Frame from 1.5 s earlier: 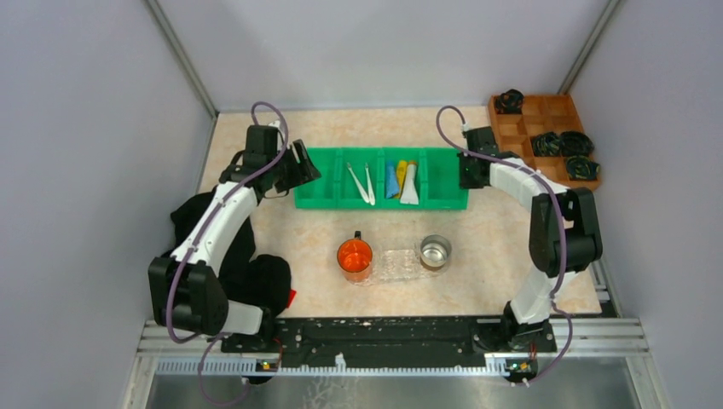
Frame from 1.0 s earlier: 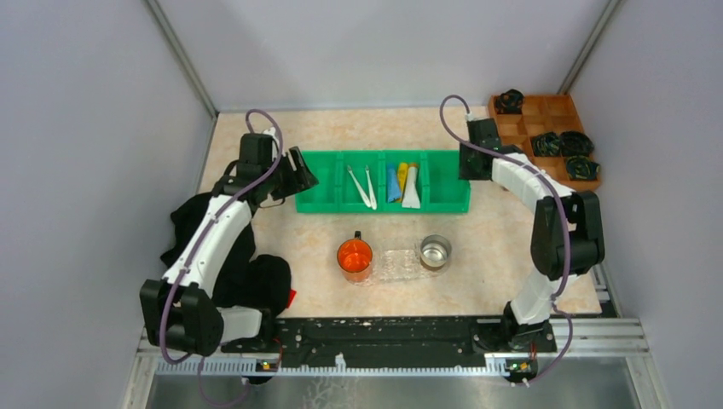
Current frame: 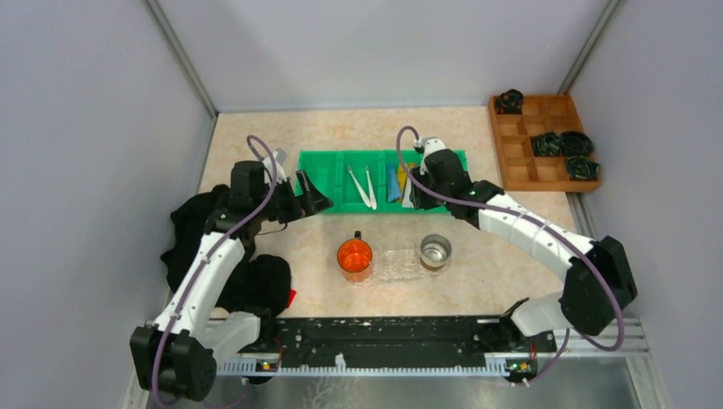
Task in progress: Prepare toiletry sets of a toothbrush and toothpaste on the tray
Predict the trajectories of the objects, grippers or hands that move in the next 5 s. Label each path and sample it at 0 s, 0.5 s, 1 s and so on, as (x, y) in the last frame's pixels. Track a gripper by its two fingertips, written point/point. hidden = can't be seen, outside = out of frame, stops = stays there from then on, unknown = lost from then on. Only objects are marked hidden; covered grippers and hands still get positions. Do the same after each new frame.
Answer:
blue toothpaste tube: (393, 184) (393, 184) (393, 184) (393, 184) (393, 184) (393, 183) (394, 177) (395, 170) (398, 185) (403, 201) (406, 218)
right gripper: (411, 200)/(424, 206) (403, 196)/(415, 202) (394, 193)/(407, 199) (396, 196)/(408, 201) (396, 199)/(407, 203) (393, 197)/(402, 201) (394, 184)/(401, 187) (397, 169)/(403, 171) (399, 179)/(405, 181) (403, 191)/(410, 194) (407, 207)/(414, 210)

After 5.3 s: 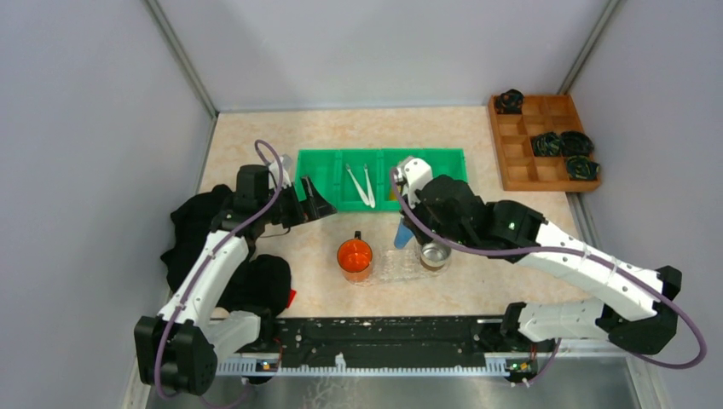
blue toothpaste tube: (404, 232) (397, 239) (391, 242) (391, 240) (392, 237) (392, 235) (390, 238) (390, 243) stops
right gripper: (404, 221)/(411, 225) (395, 228)/(402, 230) (388, 231)/(396, 233) (387, 228)/(395, 230) (387, 228)/(395, 230) (386, 229)/(394, 231) (384, 232)/(392, 234) stops

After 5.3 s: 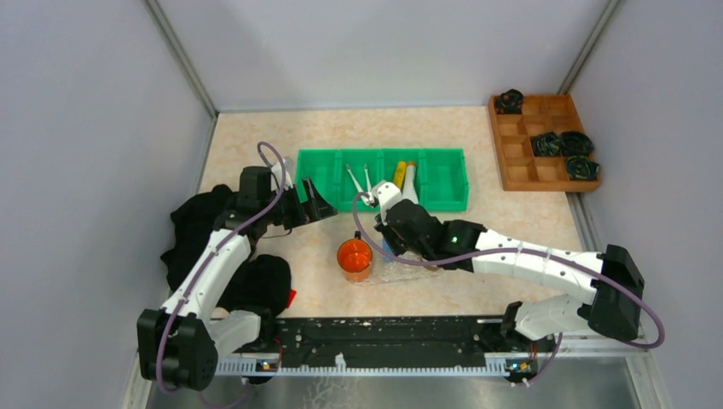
green compartment bin: (382, 181) (382, 181) (382, 181) (382, 181) (382, 181) (383, 180) (384, 176) (387, 170) stops
white toothpaste tube: (409, 185) (409, 185) (409, 185) (409, 185) (409, 185) (410, 183) (411, 178) (415, 171) (417, 168) hidden hidden
yellow toothpaste tube: (399, 181) (399, 181) (399, 181) (399, 181) (399, 181) (399, 180) (399, 176) (402, 170) stops
white toothbrush: (369, 186) (369, 186) (369, 186) (369, 186) (369, 186) (369, 185) (371, 182) (374, 177) stops
right gripper: (384, 236)/(392, 240) (377, 234)/(395, 247) (405, 188)/(420, 201) (397, 190)/(410, 201) (381, 203)/(395, 211) (381, 202)/(394, 210) (382, 199)/(396, 207) (384, 195)/(398, 202) (389, 190)/(402, 197) (402, 180)/(415, 186) (404, 179)/(417, 184)

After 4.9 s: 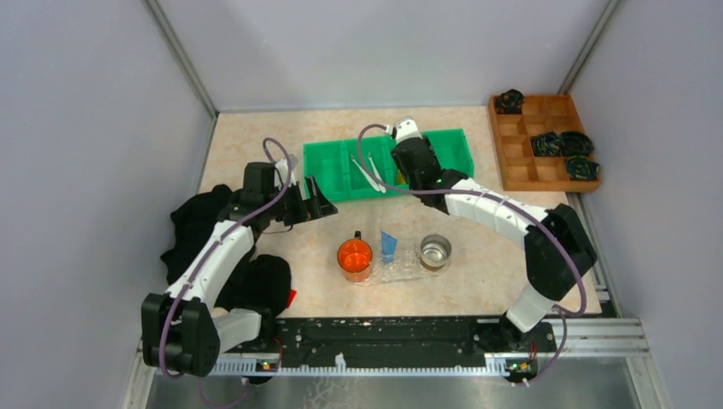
white toothpaste tube: hidden (416, 167) (416, 166) (416, 163) (416, 161) (416, 158) hidden hidden hidden (425, 143) (425, 177)
right gripper: (404, 177)/(418, 183) (400, 188)/(413, 192) (399, 188)/(412, 191) (397, 185)/(411, 188) (397, 182)/(411, 185) (402, 177)/(416, 179) (405, 169)/(419, 172) (408, 162)/(420, 165) (410, 161)/(418, 163) (422, 141)/(429, 143) (428, 163)/(435, 167)

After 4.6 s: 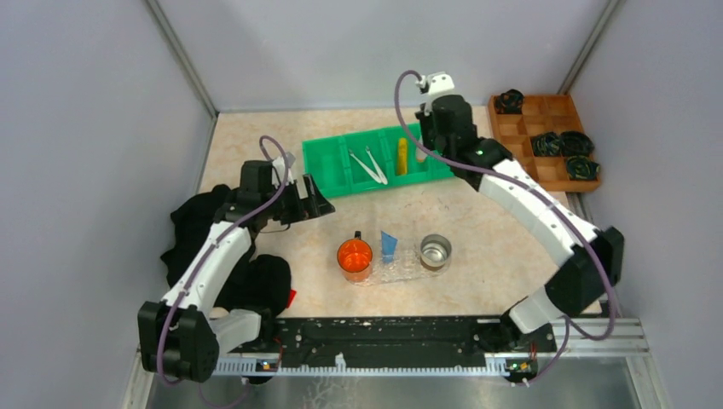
white toothpaste tube: (425, 143) (425, 188) (411, 224) (410, 233) (407, 235) (407, 235) (406, 239) stops
left gripper: (336, 210)/(315, 217) (333, 210)/(313, 218) (332, 210)/(312, 218) (332, 210)/(312, 218) (332, 209)/(312, 218) (332, 209)/(312, 218) (332, 209)/(312, 218) (332, 209)/(312, 218) (334, 214)/(312, 222) (335, 230)/(308, 244) (335, 255)/(308, 266)
right gripper: (425, 136)/(432, 138) (429, 173)/(436, 177) (413, 209)/(420, 213) (411, 219)/(417, 223) (407, 221)/(413, 225) (402, 225)/(410, 228) (401, 228)/(410, 231) (401, 230)/(411, 235) (413, 232)/(425, 246) (451, 240)/(458, 257) (456, 247)/(462, 262)

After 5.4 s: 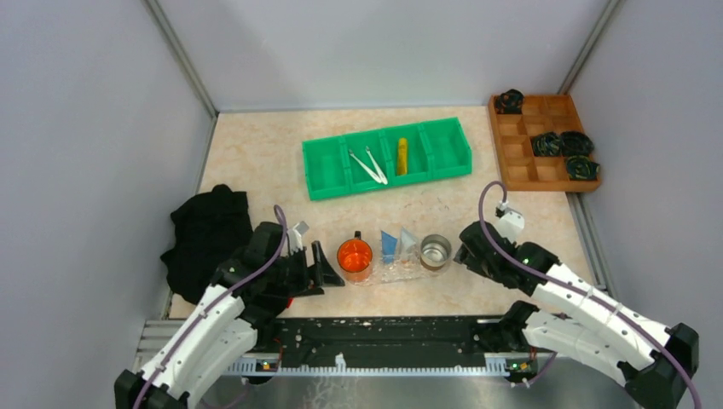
left gripper: (345, 284)/(324, 293) (363, 300)/(339, 307) (370, 299)/(358, 304) (373, 303)/(364, 306) (350, 294)/(340, 300) (345, 295)/(338, 300) (342, 291)/(336, 297) (347, 287)/(341, 292) (352, 282)/(347, 287) stops
right gripper: (454, 259)/(469, 270) (456, 263)/(473, 276) (460, 261)/(476, 276) (459, 261)/(476, 276) (456, 265)/(474, 279) (461, 266)/(479, 281) (461, 266)/(479, 281) (461, 262)/(479, 278) (463, 259)/(481, 275) (464, 260)/(481, 276) (459, 265)/(476, 279)

